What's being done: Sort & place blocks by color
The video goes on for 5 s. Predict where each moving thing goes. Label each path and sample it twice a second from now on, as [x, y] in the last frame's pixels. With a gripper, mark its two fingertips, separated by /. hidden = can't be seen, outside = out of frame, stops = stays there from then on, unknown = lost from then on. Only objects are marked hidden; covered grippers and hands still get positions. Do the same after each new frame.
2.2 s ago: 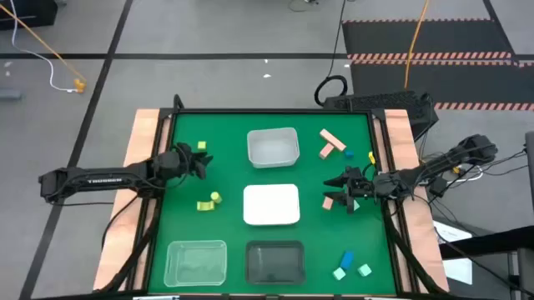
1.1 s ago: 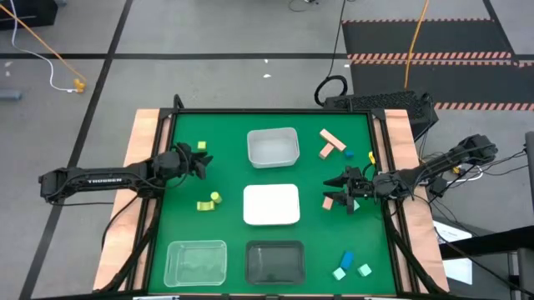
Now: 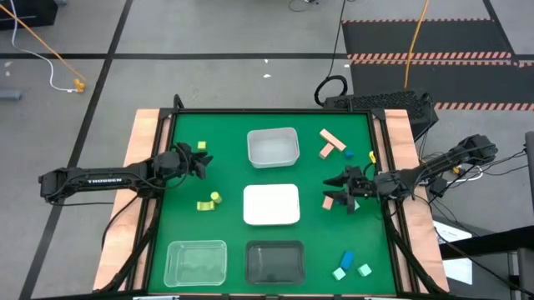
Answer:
robot's right gripper: [323, 193]/[323, 183] [324, 177]/[325, 167] [347, 135]/[350, 127] [350, 117]/[358, 112] [349, 109]/[362, 106] [315, 118]/[323, 108] [328, 91]/[335, 83] [331, 95]/[341, 90] [343, 131]/[354, 129] [337, 145]/[347, 141] [334, 143]/[344, 139]

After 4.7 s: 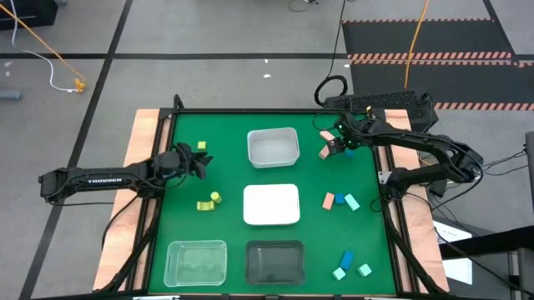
long pink block: [333, 140] [332, 140] [333, 139] [330, 116] [315, 90] [296, 112] [277, 133] [264, 154] stops
robot's right gripper: [337, 143]/[347, 140] [333, 147]/[342, 142] [335, 147]/[339, 145] [327, 123]/[332, 122] [312, 101]/[314, 97] [292, 127]/[294, 123] [274, 147]/[277, 143] [274, 148]/[278, 144] [283, 146]/[288, 141] [320, 152]/[327, 148] [336, 173]/[348, 170]

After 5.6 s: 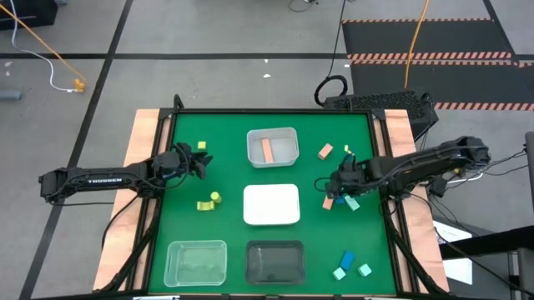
blue cube: [339, 198] hidden hidden hidden hidden [310, 163] stops
robot's right gripper: [334, 196]/[346, 194] [335, 202]/[348, 198] [335, 199]/[344, 197] [332, 199]/[341, 197] [335, 200]/[340, 199] [336, 193]/[338, 193] [320, 194]/[327, 192] [314, 197]/[323, 195] [320, 195]/[330, 192] [321, 200]/[330, 196] [324, 198]/[329, 196]

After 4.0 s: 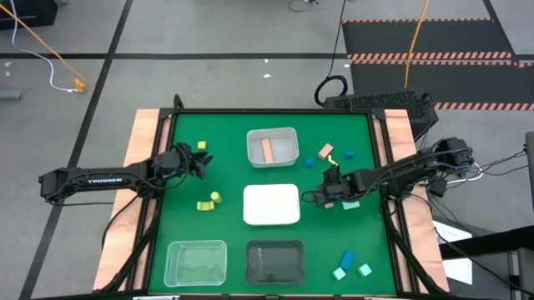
short pink block: [327, 200] hidden hidden hidden [301, 191] [295, 181] [289, 163] [290, 147] [292, 128] [286, 123] [281, 130]
robot's left gripper: [208, 153]/[213, 157] [208, 153]/[213, 157] [208, 153]/[213, 157] [208, 153]/[213, 157] [211, 145]/[215, 148] [205, 131]/[206, 133] [214, 135]/[213, 141] [243, 132]/[247, 139] [261, 120]/[267, 129] [259, 111]/[265, 119] [258, 108]/[264, 116]
robot's right gripper: [320, 195]/[330, 192] [321, 200]/[330, 196] [324, 198]/[329, 196] [307, 192]/[311, 190] [296, 186]/[299, 184] [289, 175]/[291, 173] [285, 157]/[287, 155] [286, 141]/[288, 138] [293, 116]/[294, 114] [282, 120]/[283, 118] [273, 123]/[276, 119]

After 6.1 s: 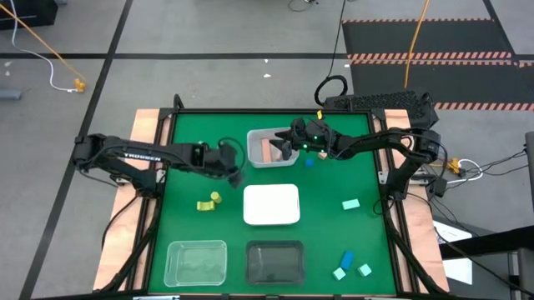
yellow cylinder block: [216, 197] hidden hidden [222, 198] [223, 199] hidden hidden [238, 147] [242, 139] [249, 127] [254, 130]
robot's left gripper: [234, 170]/[240, 175] [223, 199]/[225, 208] [212, 193]/[214, 202] [214, 189]/[217, 197] [225, 195]/[225, 205] [223, 192]/[224, 201] [224, 191]/[226, 197] [233, 159]/[237, 164] [241, 125]/[246, 131] [251, 125]/[255, 129] [258, 133]/[262, 136]
robot's right gripper: [269, 140]/[274, 134] [269, 141]/[274, 134] [270, 141]/[275, 134] [270, 141]/[275, 134] [270, 142]/[275, 136] [270, 143]/[275, 136] [271, 144]/[276, 138] [268, 137]/[273, 131] [270, 127]/[269, 123] [257, 147]/[258, 137] [253, 145]/[255, 135]

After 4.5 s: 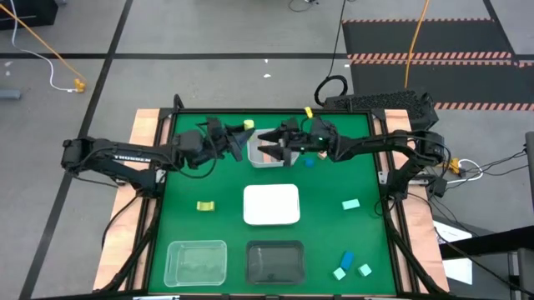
yellow cylinder block: [249, 127] [254, 130] [258, 133] [265, 140] [275, 164] [278, 186] [278, 201] [278, 216] stops
robot's left gripper: [251, 125]/[255, 129] [258, 133]/[262, 136] [260, 132]/[263, 135] [256, 125]/[262, 131] [243, 137]/[250, 142] [228, 182]/[232, 190] [205, 198]/[207, 210] [209, 194]/[209, 209] [211, 195]/[210, 209] [212, 199]/[212, 207] [215, 193]/[217, 200]
robot's right gripper: [257, 147]/[258, 137] [253, 145]/[255, 135] [253, 142]/[254, 137] [259, 145]/[261, 141] [276, 176]/[276, 172] [278, 195]/[278, 190] [274, 202]/[275, 195] [273, 203]/[275, 196] [273, 203]/[275, 196] [272, 203]/[275, 196] [268, 201]/[270, 195]

